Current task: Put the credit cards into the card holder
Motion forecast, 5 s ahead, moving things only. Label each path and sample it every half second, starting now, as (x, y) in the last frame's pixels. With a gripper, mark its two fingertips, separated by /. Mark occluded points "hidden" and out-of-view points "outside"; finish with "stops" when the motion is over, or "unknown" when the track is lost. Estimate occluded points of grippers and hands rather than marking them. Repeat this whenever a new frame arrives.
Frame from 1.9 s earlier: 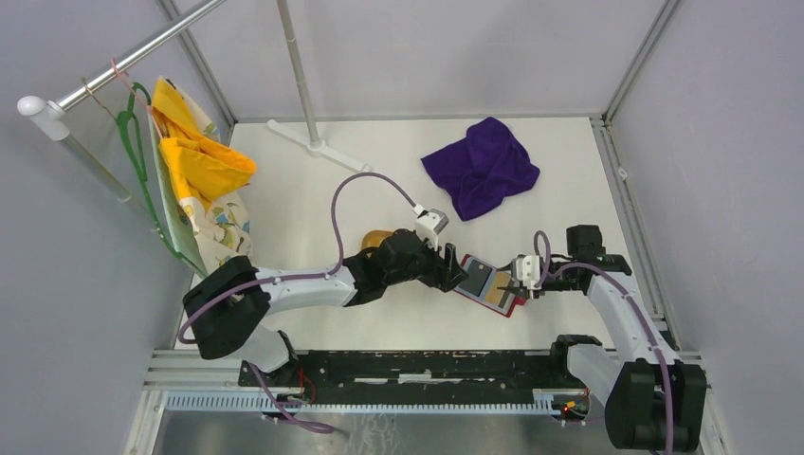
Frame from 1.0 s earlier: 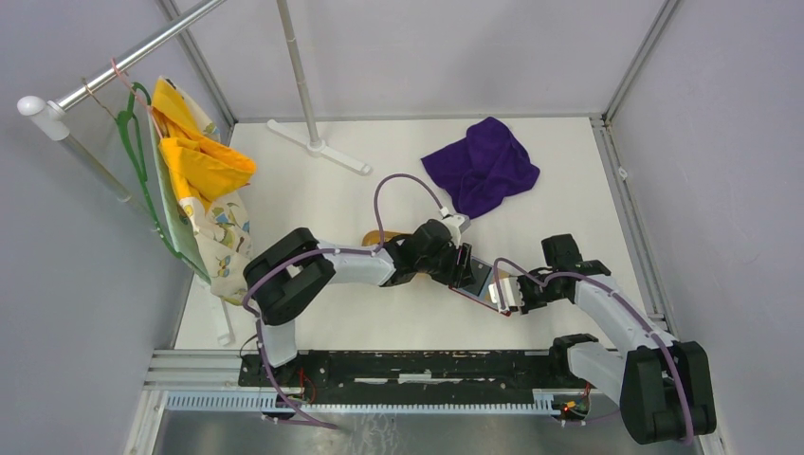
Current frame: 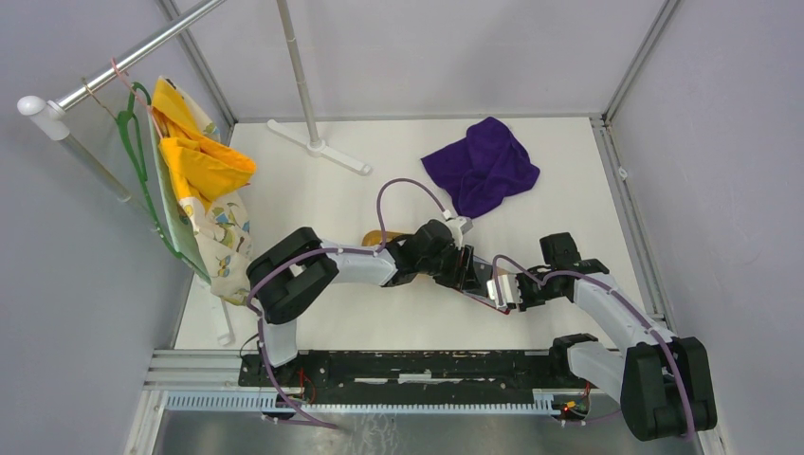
robot's left gripper: (467, 283)/(480, 287) (476, 283)/(488, 287) (475, 281)/(487, 284) (471, 280)/(484, 283) (472, 280)/(482, 283) (469, 278)/(478, 280) (471, 277)/(477, 279) (472, 276)/(474, 277) (476, 277)/(480, 279) (484, 282)/(491, 285) (490, 288)/(498, 292)
robot's right gripper: (509, 298)/(507, 291) (509, 299)/(507, 288) (510, 300)/(507, 287) (511, 296)/(510, 283) (508, 286)/(509, 274) (505, 277)/(505, 276) (489, 280)/(489, 279) (487, 277)/(487, 276) (496, 269)/(497, 267) (502, 267)/(503, 265) (510, 260)/(511, 258)

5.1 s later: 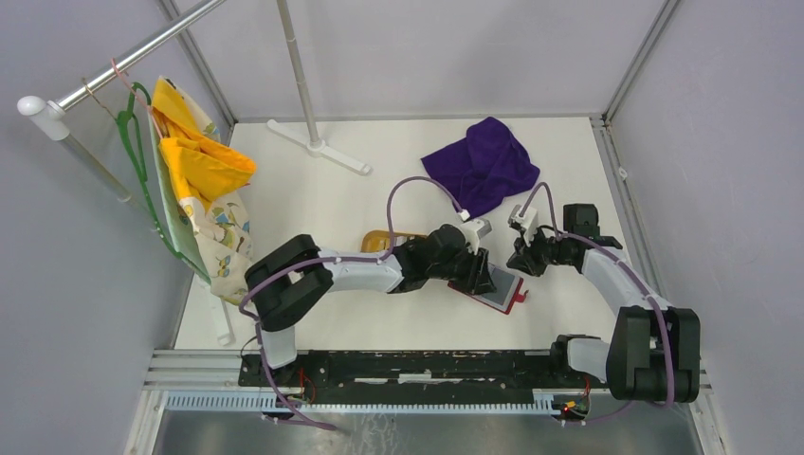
red card holder with clear sleeves: (489, 285) (487, 284) (485, 280) (487, 271) stops
black credit card: hidden hidden hidden hidden (421, 253) (421, 253) (421, 252) (420, 249) (424, 243) (455, 251) (472, 244)
robot's left gripper: (488, 285)/(495, 289) (462, 273)/(471, 277) (451, 272)/(462, 277) (448, 267)/(460, 272) (393, 243)/(415, 247) (396, 252)/(409, 252) (406, 253)/(414, 253) (411, 250)/(411, 250) (412, 243)/(412, 243) (442, 252)/(442, 252) (460, 245)/(460, 245)
robot's right gripper: (507, 263)/(508, 261) (492, 294)/(491, 287) (489, 317)/(487, 312) (500, 291)/(499, 286) (501, 293)/(500, 287) (501, 293)/(500, 288) (501, 293)/(500, 288) (500, 294)/(499, 288) (489, 285)/(489, 271) (481, 277)/(482, 260) (483, 260)/(482, 243)

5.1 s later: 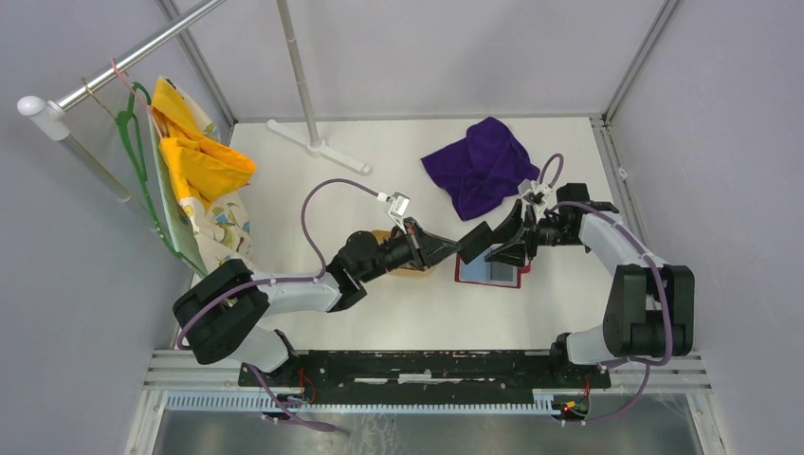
black credit card: (474, 243) (477, 240) (480, 237) (478, 249) (472, 270) (469, 283) (470, 289) (470, 284) (470, 274) stops
robot's left gripper: (460, 243)/(460, 243) (463, 238)/(463, 238) (467, 240)/(467, 240) (468, 242)/(472, 245) (430, 233)/(452, 257) (455, 272)/(463, 289) (472, 282)/(473, 284) (464, 282)/(464, 282) (469, 264)/(469, 264) (470, 264)/(473, 272) (469, 264)/(469, 264)
robot's right gripper: (484, 257)/(483, 240) (486, 257)/(485, 244) (488, 246)/(486, 235) (486, 242)/(486, 242) (476, 273)/(476, 273) (476, 285)/(476, 285) (476, 289)/(476, 289) (475, 295)/(472, 281) (468, 287)/(468, 287) (468, 288)/(468, 288) (471, 295)/(469, 285)

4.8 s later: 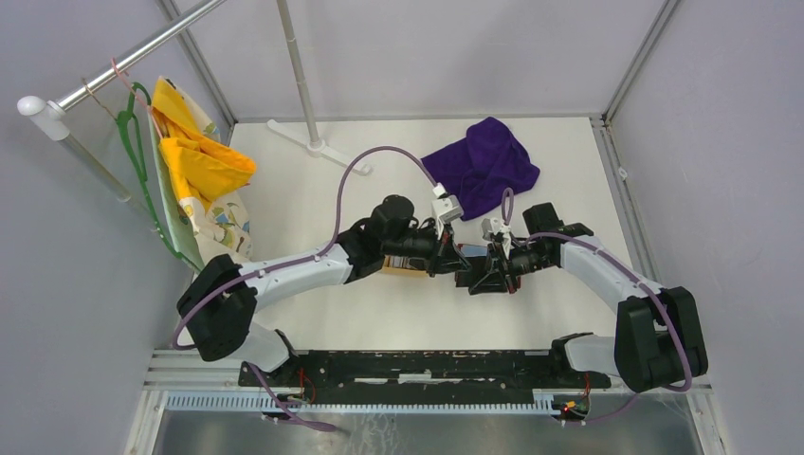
black credit card: (470, 273) (461, 274) (472, 266) (478, 257) stops
robot's left gripper: (471, 268)/(471, 268) (460, 268)/(460, 268) (473, 260)/(473, 260) (480, 249)/(480, 249) stops
robot's right gripper: (469, 290)/(469, 290) (501, 268)/(505, 255) (513, 265)/(517, 258) (515, 271)/(519, 264) (516, 272)/(521, 265) (517, 272)/(521, 266) (517, 272)/(521, 266) (517, 272)/(521, 266) (519, 267)/(524, 259) (504, 273)/(507, 267) (506, 274)/(509, 269)

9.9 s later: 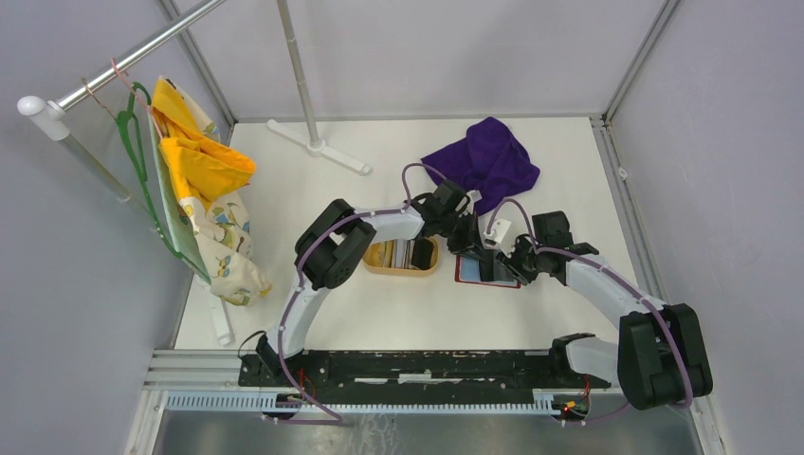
black credit card: (490, 265) hidden hidden hidden hidden hidden hidden hidden hidden (486, 245) (489, 246)
robot's left gripper: (486, 261)/(486, 261) (486, 262)/(488, 261) (486, 262)/(487, 261) (486, 262)/(488, 261) (485, 262)/(491, 261) (484, 261)/(493, 259) (473, 256)/(484, 255) (468, 254)/(479, 253) (467, 258)/(468, 258) (470, 255)/(472, 255) (473, 250)/(477, 250)
robot's right gripper: (507, 273)/(511, 265) (502, 271)/(506, 261) (478, 275)/(478, 264) (472, 272)/(471, 267) (476, 265)/(475, 260) (480, 265)/(480, 260) (490, 262)/(490, 257) (489, 259)/(491, 250) (510, 239)/(515, 234) (507, 248)/(511, 243) (503, 262)/(507, 256)

